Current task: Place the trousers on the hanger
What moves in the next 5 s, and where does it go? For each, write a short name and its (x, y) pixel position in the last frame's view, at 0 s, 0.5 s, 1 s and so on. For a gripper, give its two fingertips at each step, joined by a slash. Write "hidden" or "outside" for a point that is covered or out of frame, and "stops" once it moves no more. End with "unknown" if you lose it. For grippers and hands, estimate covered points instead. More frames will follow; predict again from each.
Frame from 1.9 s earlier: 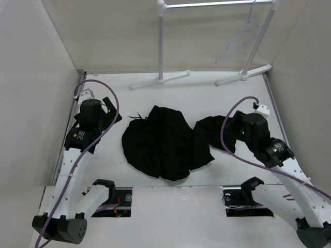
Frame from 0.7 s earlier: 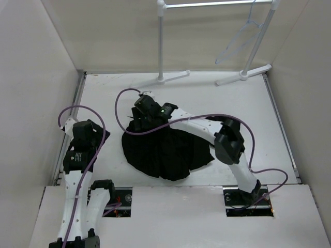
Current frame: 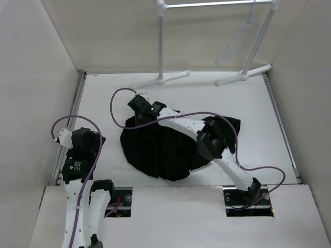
black trousers: (171, 143) (163, 82) (171, 120) (176, 137) (176, 138) (174, 137) (174, 136) (174, 134) (172, 125) (170, 121) (170, 121)
robot's left gripper: (92, 150)/(100, 137) (89, 136)/(96, 123) (90, 127)/(98, 114) (107, 130)/(115, 121) (105, 119)/(106, 118) (83, 114)/(90, 103) (91, 106)/(99, 98) (98, 99)/(99, 98) (85, 84)/(86, 83) (121, 109)/(126, 105) (169, 164)/(183, 166)
robot's right gripper: (139, 125)/(139, 125) (173, 32)/(173, 32) (236, 109)/(236, 109) (245, 117)/(254, 128) (225, 127)/(234, 132) (224, 125)/(234, 131) (248, 110)/(258, 121) (244, 118)/(244, 118) (261, 82)/(264, 87) (236, 108)/(236, 108) (232, 115)/(239, 123)

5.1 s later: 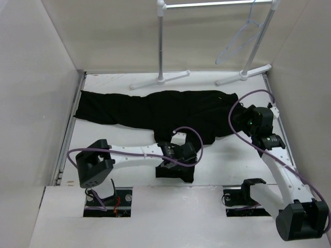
black trousers: (170, 121) (171, 121) (171, 121) (171, 121) (171, 121) (171, 121) (171, 118) (172, 120) (169, 119) (162, 127) (160, 132)
robot's left gripper: (169, 164)/(183, 167) (190, 143)/(204, 148) (191, 139)/(192, 140) (227, 124)/(237, 127) (137, 150)/(147, 146) (134, 160)/(143, 155) (140, 164)/(150, 160) (170, 162)/(179, 160) (151, 141)/(152, 140) (75, 153)/(82, 142) (101, 119)/(110, 111)
robot's right gripper: (235, 115)/(242, 123) (238, 130)/(245, 139) (243, 133)/(247, 140) (237, 132)/(242, 138) (184, 154)/(194, 155) (176, 153)/(183, 153) (200, 127)/(200, 127) (223, 127)/(223, 127) (222, 126)/(222, 126) (217, 129)/(225, 136) (245, 121)/(251, 130)

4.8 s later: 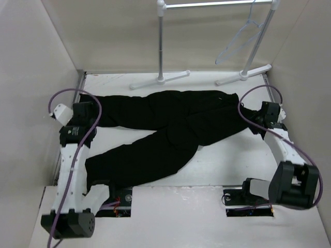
black trousers: (160, 132) (160, 132) (160, 132) (161, 133) (162, 136) (163, 138) (165, 138) (168, 139) (170, 139) stops
robot's left gripper: (82, 135)/(90, 125) (111, 114)/(117, 108) (121, 111)/(127, 105) (118, 123)/(125, 117) (118, 122)/(124, 116) (120, 119)/(127, 112) (138, 126)/(147, 120) (120, 121)/(128, 113) (106, 103)/(111, 94) (100, 101)/(106, 92) (89, 96)/(94, 89)
robot's right gripper: (245, 120)/(248, 126) (246, 123)/(246, 123) (248, 94)/(253, 100) (238, 110)/(243, 113) (244, 129)/(244, 129) (245, 137)/(252, 146) (255, 137)/(261, 145) (260, 138)/(265, 150) (252, 107)/(258, 114) (248, 108)/(253, 113) (255, 103)/(255, 103)

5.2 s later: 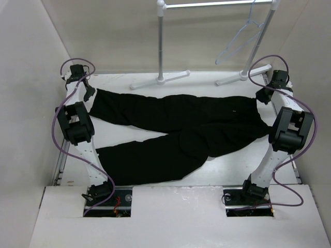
black trousers: (172, 136) (172, 136) (172, 136) (172, 136) (172, 136) (171, 136) (171, 136) (171, 136) (171, 135) (171, 133) (166, 132)
robot's left gripper: (89, 99)/(92, 96) (93, 111)/(96, 108) (84, 115)/(85, 114) (94, 116)/(98, 110) (96, 118)/(97, 117) (84, 127)/(86, 125) (76, 105)/(81, 96) (98, 99)/(104, 92) (96, 101)/(96, 100) (89, 91)/(90, 90) (89, 92)/(93, 87)

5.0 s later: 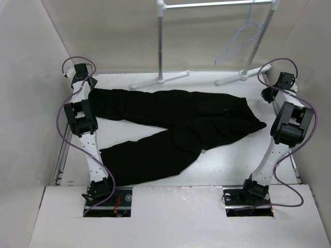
black trousers: (166, 132) (166, 132) (166, 132) (171, 129) (173, 128) (173, 127) (173, 125) (168, 127) (173, 119) (170, 124) (171, 126)
robot's left gripper: (89, 93)/(94, 86) (90, 98)/(96, 89) (85, 118)/(89, 107) (87, 115)/(92, 101) (93, 133)/(100, 122) (100, 155)/(107, 147) (98, 130)/(98, 129) (83, 143)/(84, 141) (96, 96)/(97, 94) (93, 149)/(94, 148) (90, 125)/(91, 124)
robot's right gripper: (262, 95)/(263, 96) (244, 93)/(249, 101) (245, 101)/(248, 104) (257, 97)/(257, 97) (235, 97)/(235, 98) (204, 122)/(207, 124) (212, 126)/(220, 132) (215, 129)/(225, 136) (239, 111)/(242, 115) (249, 118)/(257, 126) (254, 128)/(254, 128)

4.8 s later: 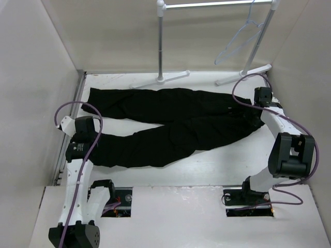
black trousers: (170, 124) (174, 129) (175, 131) (175, 131) (175, 127) (174, 121) stops
robot's left gripper: (93, 137)/(93, 136) (82, 116)/(82, 115) (74, 140)/(75, 138) (85, 143)/(86, 141) (90, 141)/(91, 139) (87, 115)/(88, 113) (93, 122)/(96, 117) (98, 140)/(105, 130) (97, 144)/(104, 133) (98, 137)/(103, 131) (100, 130)/(103, 127)
robot's right gripper: (248, 121)/(248, 121) (260, 149)/(260, 149) (249, 141)/(256, 152) (254, 117)/(262, 129) (253, 114)/(253, 114) (255, 92)/(258, 103) (267, 106)/(271, 114) (258, 113)/(261, 117) (261, 126)/(261, 126) (259, 125)/(259, 125) (256, 119)/(256, 119)

